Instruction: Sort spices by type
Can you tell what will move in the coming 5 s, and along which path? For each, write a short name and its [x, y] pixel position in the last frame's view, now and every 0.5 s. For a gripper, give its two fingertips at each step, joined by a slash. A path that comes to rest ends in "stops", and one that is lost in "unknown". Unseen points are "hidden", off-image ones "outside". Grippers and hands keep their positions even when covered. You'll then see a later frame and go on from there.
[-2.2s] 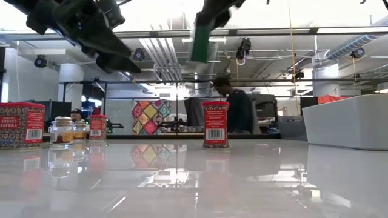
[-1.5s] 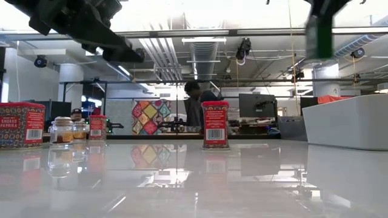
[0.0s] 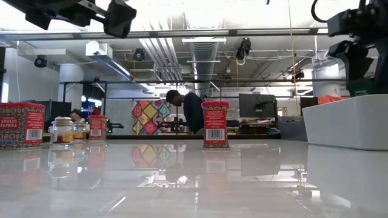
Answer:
robot's left gripper: [133, 12]/outside [130, 10]/outside [131, 14]/outside [133, 16]/outside [133, 16]/outside [133, 16]/outside [131, 16]/outside [129, 26]/[85, 1] [145, 35]/outside [75, 60]/[67, 2] outside
robot's right gripper: [380, 88]/[355, 90] [387, 99]/[361, 99] outside/[362, 104] outside/[360, 104] outside/[375, 84] outside outside/[384, 103] outside [279, 19]/[277, 26] outside/[244, 5] outside

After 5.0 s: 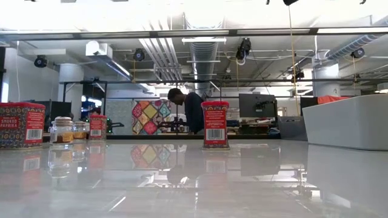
green spice tin: hidden hidden hidden hidden hidden hidden hidden hidden hidden [99, 107] [121, 104]
robot's left gripper: outside outside outside outside outside outside outside outside outside [93, 98]/[88, 93] [131, 103]/[126, 98]
robot's right gripper: outside [310, 1]/[267, 20] outside/[303, 24] [383, 1]/[311, 28] outside/[320, 28] outside/[334, 24] outside/[334, 25] outside/[328, 7] outside/[281, 6] [266, 26]/[247, 34] [262, 33]/[246, 40]

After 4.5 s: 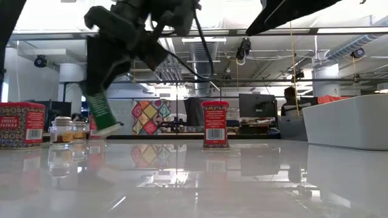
green spice tin: [99, 107] [121, 104] [143, 101] [159, 105] [157, 119] [155, 116] [145, 117] [145, 118] [144, 123] [143, 126] [143, 126]
robot's left gripper: [93, 98]/[88, 93] [131, 103]/[126, 98] [156, 97]/[153, 93] [149, 90]/[146, 82] [150, 109]/[143, 105] [146, 105]/[138, 104] [142, 105]/[132, 109] [143, 108]/[133, 109] [145, 106]/[135, 108] [130, 76]/[121, 71] [127, 109]/[117, 112]
robot's right gripper: [266, 26]/[247, 34] [262, 33]/[246, 40] [279, 46]/[261, 48] [287, 48]/[268, 50] [285, 46]/[268, 51] [282, 46]/[268, 51] [266, 45]/[261, 49] [248, 35]/[246, 43] [247, 34]/[245, 42] [250, 30]/[245, 39] [244, 23]/[241, 34]

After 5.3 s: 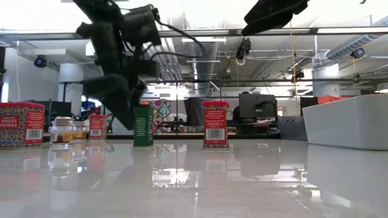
green spice tin: [143, 126] [154, 126] [164, 126] [170, 127] [170, 127] [170, 127] [170, 127] [170, 127] [170, 127] [169, 117] [199, 53]
robot's left gripper: [138, 125]/[131, 129] [156, 134]/[151, 139] [161, 131]/[158, 136] [146, 124]/[145, 126] [125, 105]/[123, 103] [125, 99]/[124, 96] [126, 102]/[126, 98] [126, 102]/[126, 98] [128, 100]/[129, 95] [127, 94]/[123, 86] [119, 61]/[104, 50]
robot's right gripper: [244, 23]/[241, 35] [246, 26]/[243, 37] [248, 25]/[240, 39] [206, 52]/[200, 61] [169, 84]/[166, 90] [165, 95]/[162, 101] [171, 101]/[163, 107] [172, 109]/[164, 112] [169, 113]/[162, 115] [169, 109]/[163, 112] [198, 23]/[189, 33]

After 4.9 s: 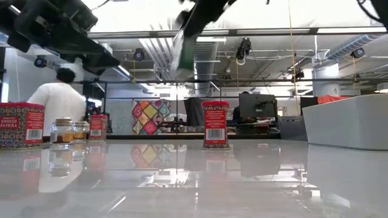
green spice tin: [183, 56] [264, 38] [350, 52] [371, 70] [377, 82] hidden hidden hidden hidden hidden hidden
robot's left gripper: [118, 63]/[103, 52] [128, 56]/[119, 44] [144, 47]/[137, 35] [156, 51]/[150, 40] [156, 58]/[151, 49] [156, 58]/[151, 49] [157, 61]/[151, 54] [157, 61]/[150, 54] [156, 62]/[150, 55] [156, 62]/[149, 56] [152, 66]/[145, 53]
robot's right gripper: [185, 35]/[176, 45] [266, 24]/[255, 32] [353, 36]/[336, 45] outside/[368, 70] outside/[369, 79] outside/[367, 91] outside/[377, 97] outside/[376, 101] outside/[378, 106] outside/[373, 103] [351, 72]/[328, 76]

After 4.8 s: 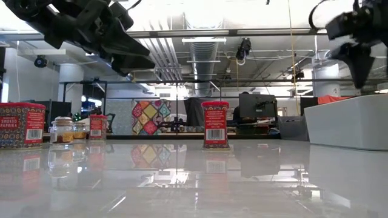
red paprika tin: [215, 125] [215, 125] [215, 125] [215, 125] [215, 125] [215, 125] [215, 125] [215, 125] [215, 121] [216, 97] [216, 79]
robot's left gripper: [154, 66]/[148, 54] [151, 68]/[144, 55] [132, 70]/[118, 58] [126, 77]/[111, 65] [125, 85]/[111, 73] [114, 74]/[96, 64] [107, 73]/[87, 63] [108, 72]/[87, 63] [110, 71]/[90, 61] [110, 74]/[90, 64] [110, 75]/[90, 66]
robot's right gripper: outside/[363, 89] [271, 42]/[261, 53] [221, 79]/[219, 82] [208, 92]/[210, 96] [208, 97]/[210, 104] [211, 102]/[212, 108] [209, 107]/[210, 112] [209, 116]/[211, 119] [209, 116]/[211, 119] [204, 106]/[205, 111] [223, 45]/[214, 61]

